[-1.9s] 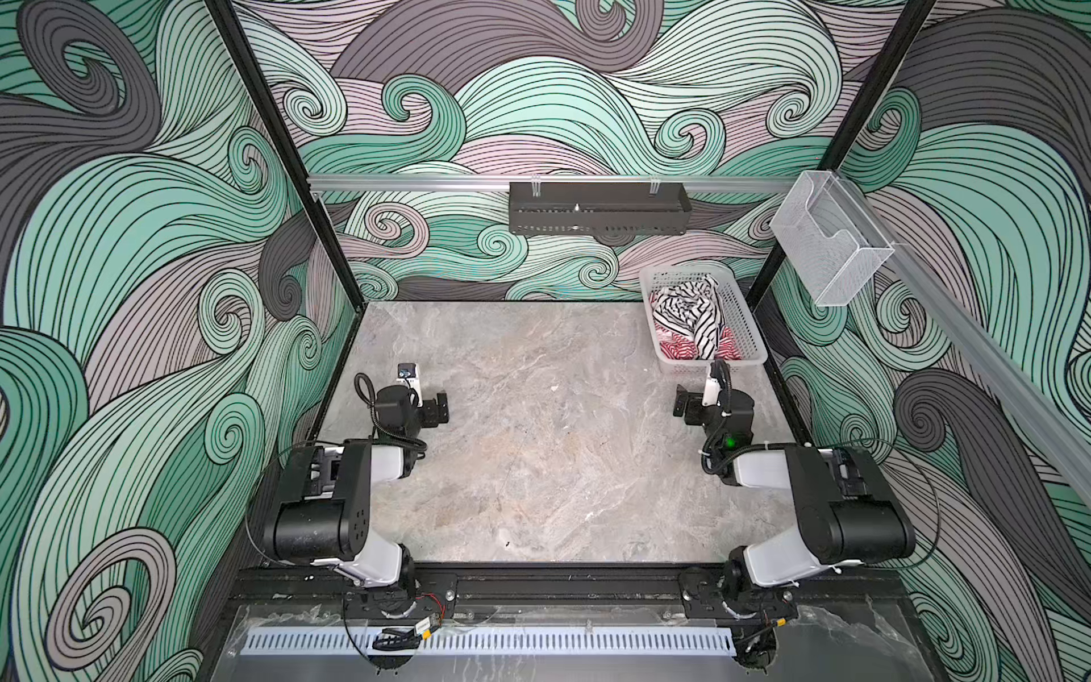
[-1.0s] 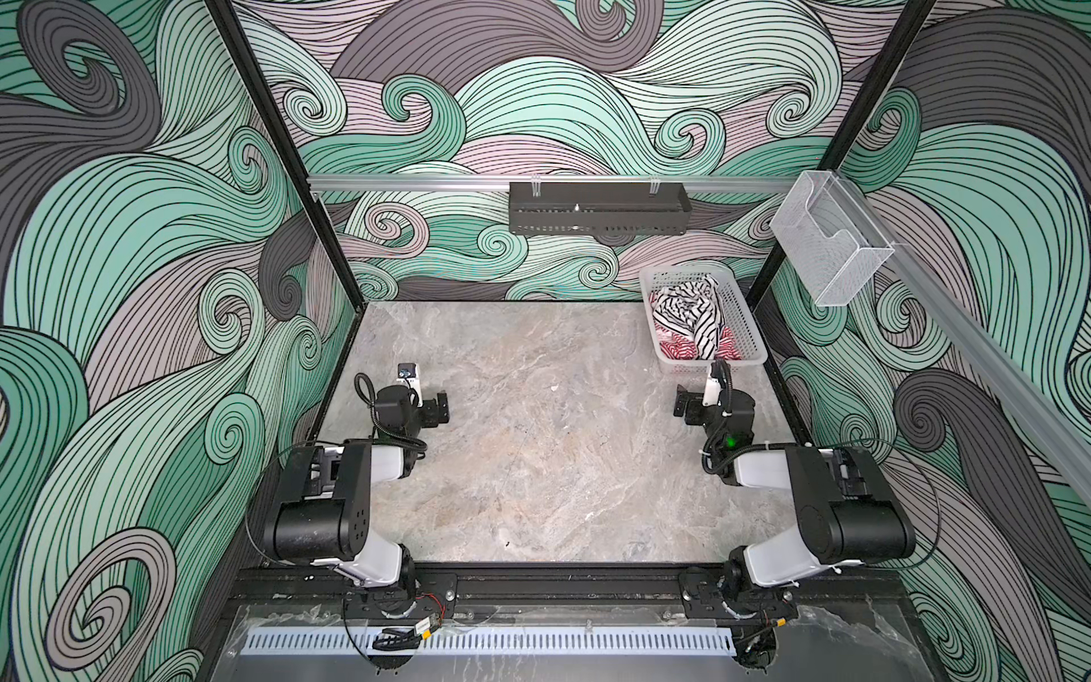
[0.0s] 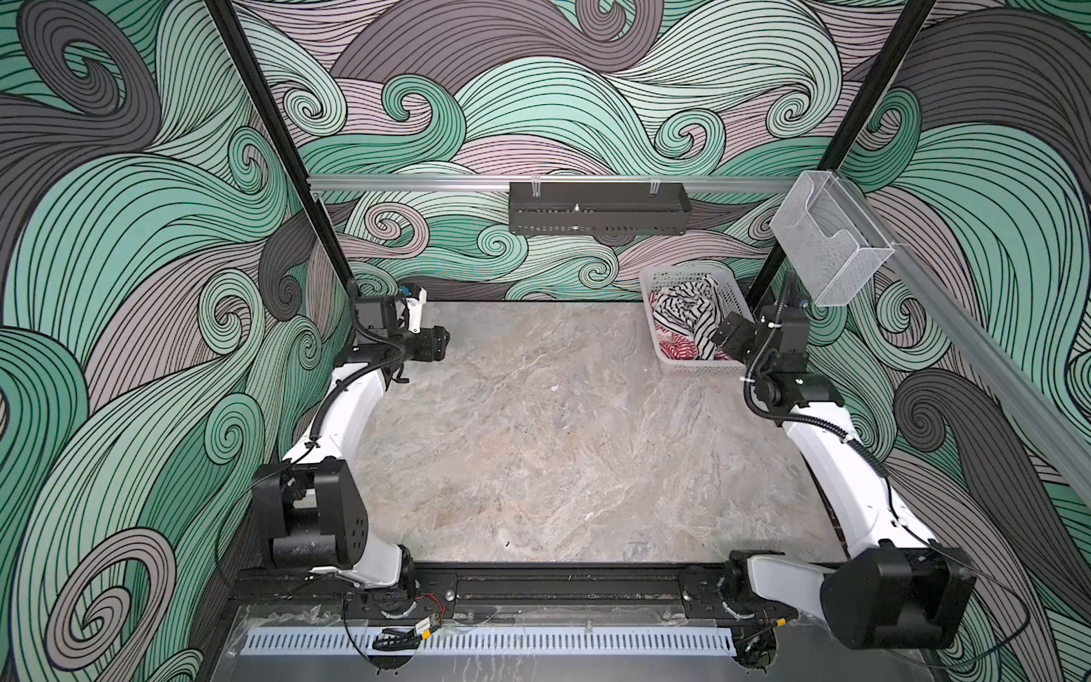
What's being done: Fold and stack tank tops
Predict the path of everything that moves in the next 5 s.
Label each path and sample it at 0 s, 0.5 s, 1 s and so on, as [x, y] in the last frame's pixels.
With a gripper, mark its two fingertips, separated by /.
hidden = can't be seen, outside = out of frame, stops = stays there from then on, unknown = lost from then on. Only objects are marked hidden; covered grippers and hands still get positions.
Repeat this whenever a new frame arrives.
black-and-white striped tank top: [689, 312] [689, 312] [689, 312] [685, 316] [637, 329] [554, 371] [505, 407] stops
robot's left gripper: [420, 334]/[450, 336] [463, 378]/[488, 389] [456, 390]/[482, 402] [455, 391]/[481, 403] [452, 386]/[480, 396] [422, 374]/[454, 381] [438, 390]/[467, 400] [455, 399]/[482, 409] [482, 415]/[505, 430] [486, 433]/[506, 453] [498, 437]/[505, 443]
robot's right gripper: [727, 321]/[768, 344] [697, 317]/[728, 331] [696, 338]/[716, 347] [703, 331]/[704, 331] [642, 278]/[643, 278] [535, 280]/[536, 280] [527, 373]/[528, 373] [513, 414]/[540, 404] [566, 404]/[591, 406] stops

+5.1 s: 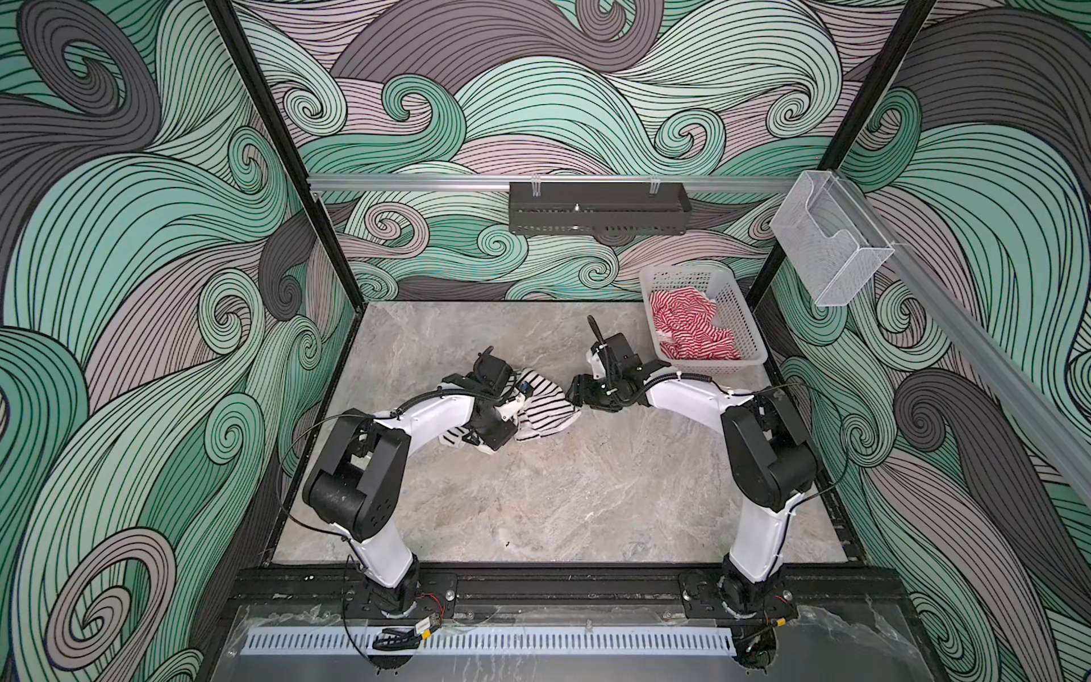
black-and-white striped tank top: [506, 409] [494, 406] [472, 421] [455, 414] [449, 404] [456, 393] [462, 386] stops
robot's left gripper: [502, 436]/[502, 436] [464, 390]/[466, 391] [430, 403]/[431, 404] [433, 338]/[434, 339] [453, 336]/[454, 336] [462, 312]/[463, 313] [470, 302]/[471, 302] [468, 298]/[469, 298] [469, 294]/[470, 294] [470, 307]/[471, 307] [454, 305]/[455, 305]
robot's right gripper: [567, 397]/[589, 402] [553, 410]/[575, 414] [527, 424]/[547, 426] [513, 440]/[530, 443] [486, 457]/[500, 465] [478, 451]/[485, 463] [474, 436]/[478, 449] [482, 448]/[490, 459] [475, 438]/[481, 449] [478, 434]/[480, 438] [497, 446]/[497, 446]

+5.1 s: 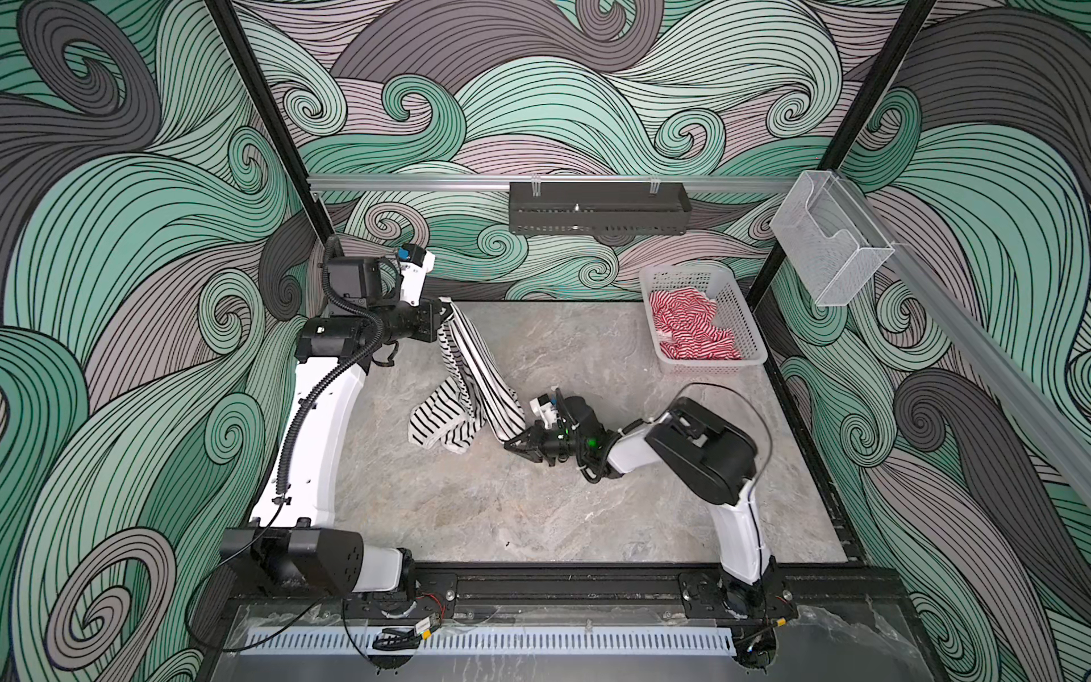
black-and-white striped tank top: [467, 389] [488, 418] [490, 422] [493, 427] [496, 431] [495, 431] [494, 431] [501, 421] [513, 388] [511, 380] [517, 344]
robot's left gripper: [448, 308]/[449, 308] [448, 398]/[449, 398] [431, 457]/[431, 457] [430, 466]/[431, 467] [430, 470]/[431, 471] [430, 470]/[431, 470] [430, 469]/[431, 470] [433, 439]/[434, 439] [427, 338]/[428, 338] [393, 302]/[395, 302] [430, 253]/[431, 253]
robot's right gripper: [505, 446]/[506, 447] [559, 449]/[559, 449] [580, 485]/[593, 479] [595, 475]/[609, 479] [583, 462]/[592, 470] [581, 460]/[588, 467] [572, 468]/[577, 472] [569, 442]/[570, 443] [597, 364]/[597, 364] [648, 338]/[648, 338] [577, 267]/[578, 267]

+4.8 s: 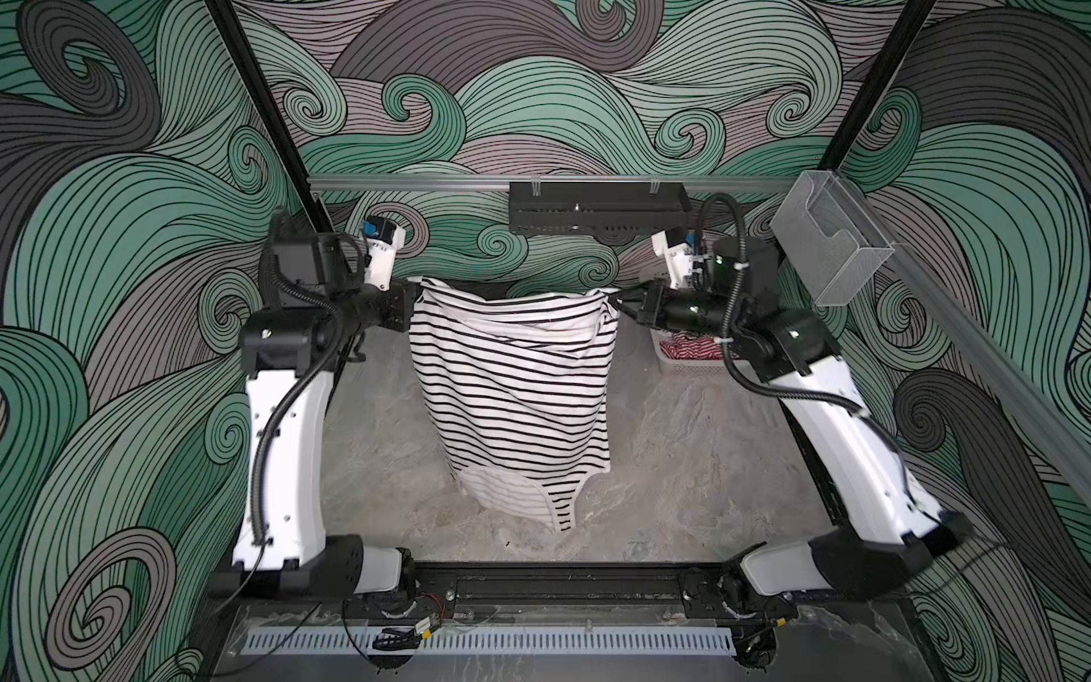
black-and-white striped tank top: [515, 389] [520, 278] [530, 342] [534, 371] [534, 379] [534, 387] [535, 387] [535, 388] [535, 390] [534, 393] [534, 406]
robot's left gripper: [418, 288]/[419, 288] [425, 243]/[426, 243] [449, 364]/[450, 364] [451, 438]/[452, 438] [446, 438]/[447, 439] [434, 448]/[446, 454] [437, 457]/[451, 464] [456, 465]/[457, 465] [455, 461]/[455, 461] [449, 463]/[450, 463] [442, 486]/[446, 486]
robot's right gripper: [610, 298]/[610, 298] [585, 224]/[585, 224] [595, 364]/[595, 364] [611, 428]/[611, 428] [622, 418]/[623, 419] [612, 446]/[628, 451] [615, 457]/[631, 462] [620, 460]/[622, 461] [627, 456]/[629, 457] [630, 452]/[632, 453] [630, 466]/[636, 470]

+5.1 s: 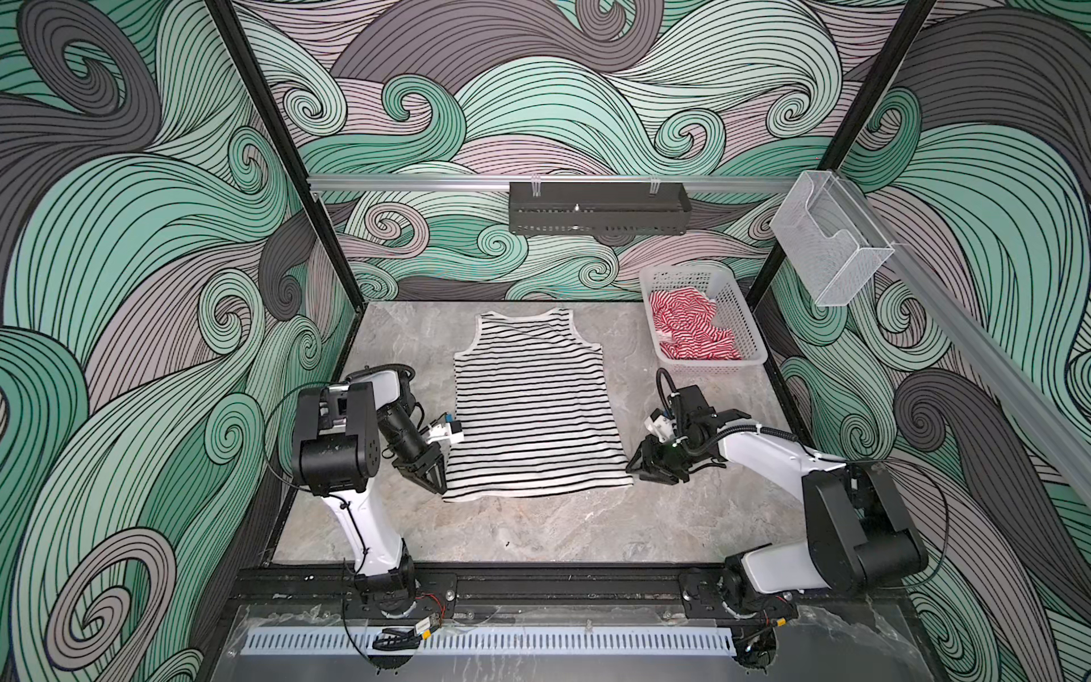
robot's left gripper: [437, 493]/[445, 493] [446, 447]/[455, 451] [469, 471]/[476, 478] [486, 478]/[492, 486] [469, 364]/[478, 369] [463, 361]/[473, 367] [440, 410]/[450, 415] [431, 427]/[442, 432] [450, 422]/[461, 430] [462, 456]/[472, 468] [469, 470]/[479, 487]
robot's right gripper: [627, 471]/[640, 477] [596, 457]/[605, 458] [594, 460]/[608, 461] [606, 418]/[624, 417] [546, 457]/[564, 454] [556, 468]/[574, 466] [577, 414]/[592, 418] [592, 420]/[608, 423] [607, 437]/[626, 439] [618, 442]/[641, 443] [631, 481]/[650, 485]

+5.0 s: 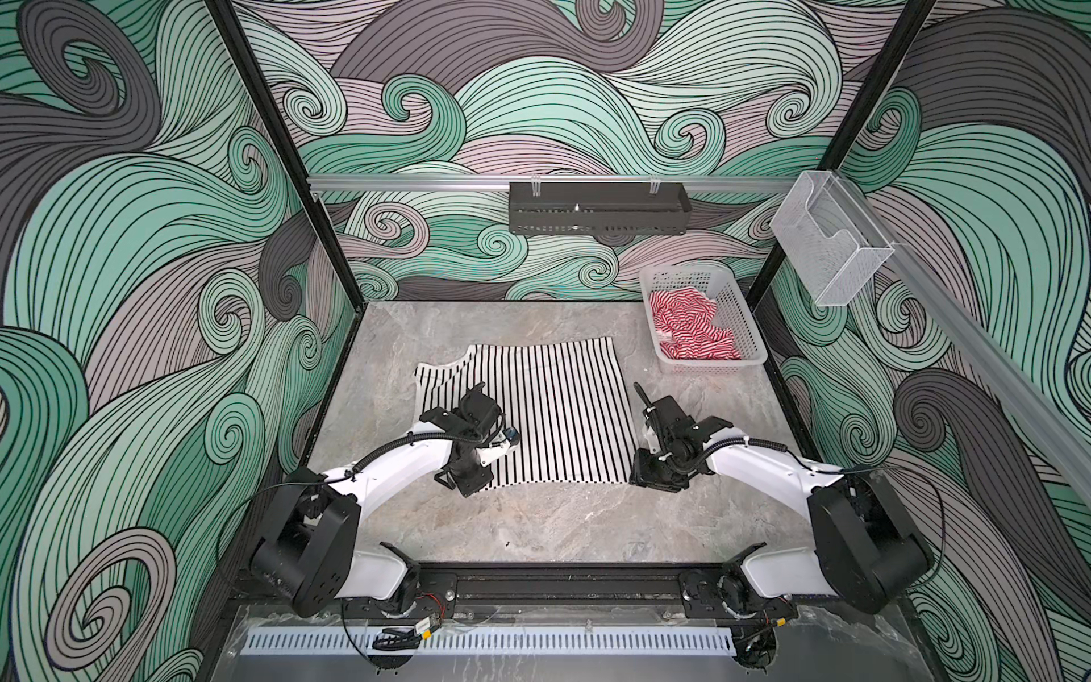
robot's left gripper: [469, 470]/[480, 487] [467, 474]/[478, 492] [465, 474]/[475, 493] [467, 483]/[470, 491] [467, 482]/[473, 495] [473, 495]/[473, 496] [476, 507]/[476, 508] [472, 466]/[472, 467] [469, 436]/[469, 436] [461, 422]/[467, 431] [432, 468]/[437, 476]
robot's right gripper: [631, 482]/[649, 485] [633, 478]/[637, 479] [635, 474]/[636, 474] [635, 469]/[636, 469] [637, 467]/[637, 467] [639, 467]/[639, 467] [647, 473]/[647, 473] [639, 444]/[639, 444] [633, 423]/[634, 423] [629, 409]/[645, 410] [608, 441]/[615, 441]

